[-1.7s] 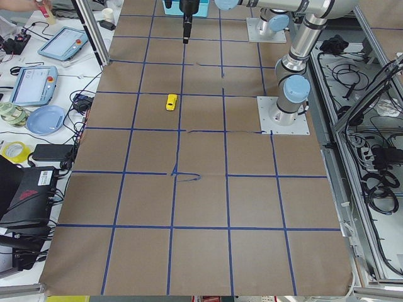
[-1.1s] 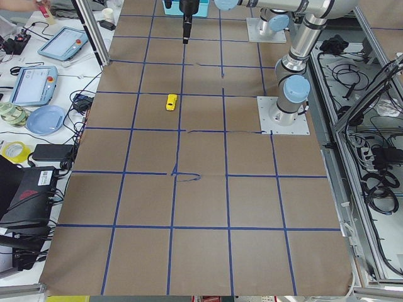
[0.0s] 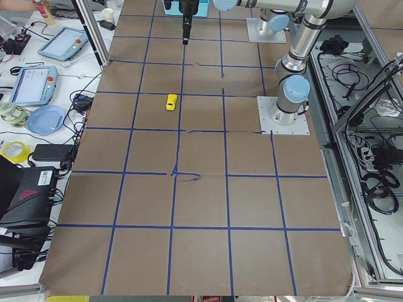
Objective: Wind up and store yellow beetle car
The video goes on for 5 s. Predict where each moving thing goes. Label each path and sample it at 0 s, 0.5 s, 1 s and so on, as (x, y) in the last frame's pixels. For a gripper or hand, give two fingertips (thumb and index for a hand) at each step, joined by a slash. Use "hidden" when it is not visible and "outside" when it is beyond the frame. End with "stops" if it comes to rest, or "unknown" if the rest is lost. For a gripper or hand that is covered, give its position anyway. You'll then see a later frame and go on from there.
person's hand: (42, 6)/(50, 8) (42, 6)/(50, 8) (42, 6)/(50, 8) (42, 6)/(50, 8) (41, 6)/(50, 8) (41, 6)/(49, 8) (38, 8)/(42, 13) (37, 9)/(40, 14) (38, 9)/(48, 10) outside outside
robot's left gripper: (185, 45)/(186, 33) (185, 45)/(186, 33) (185, 45)/(185, 33) (185, 45)/(185, 33) (182, 45)/(184, 33) (175, 58)/(187, 48) (168, 75)/(185, 71) (163, 89)/(178, 89) (164, 96)/(178, 96) (166, 98)/(180, 99) (167, 100)/(177, 101)

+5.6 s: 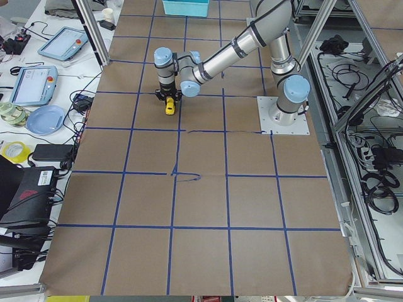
yellow toy beetle car: (170, 106) (171, 109) (171, 111) (172, 110) (175, 82) (179, 54) (180, 34) (181, 26) stops
person's hand: outside outside outside outside outside outside outside (16, 2)/(23, 1) (21, 5)/(28, 3) (27, 8)/(33, 5) (33, 11)/(39, 7)
robot's left gripper: (167, 105)/(175, 105) (167, 112)/(174, 111) (168, 119)/(176, 119) (164, 119)/(179, 119) (161, 115)/(178, 114) (158, 79)/(175, 74) (162, 43)/(175, 34) (173, 34)/(177, 22) (176, 42)/(177, 29) stops

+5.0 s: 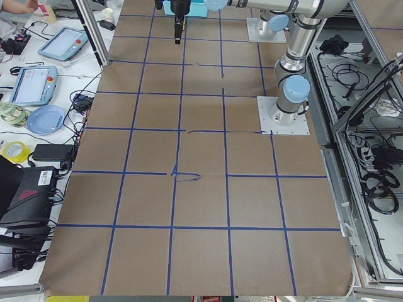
person's hand: (33, 11)/(39, 7) (41, 12)/(38, 17) (42, 12)/(39, 19) (42, 13)/(39, 19) (41, 12)/(39, 18) (39, 9)/(39, 11) (38, 5)/(39, 5) (39, 8)/(41, 8) (41, 12)/(44, 16) stops
robot's right gripper: outside (187, 1)/outside (186, 10)/(178, 3) (189, 19)/(180, 13) (189, 24)/(179, 19) (188, 25)/(176, 23) (186, 25)/(174, 24) (186, 25)/(175, 24) (186, 25)/(175, 25) (184, 26)/(178, 26) (182, 20)/(176, 19)

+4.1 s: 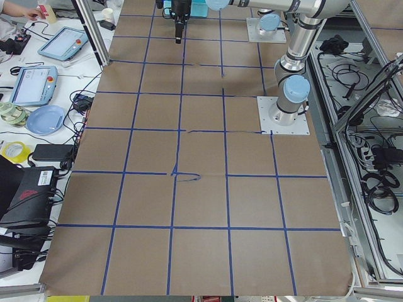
robot's right gripper: (185, 26)/(176, 25) (183, 26)/(178, 25) (182, 15)/(175, 14) outside outside outside (195, 7)/(189, 6) (195, 8)/(190, 8) outside outside outside

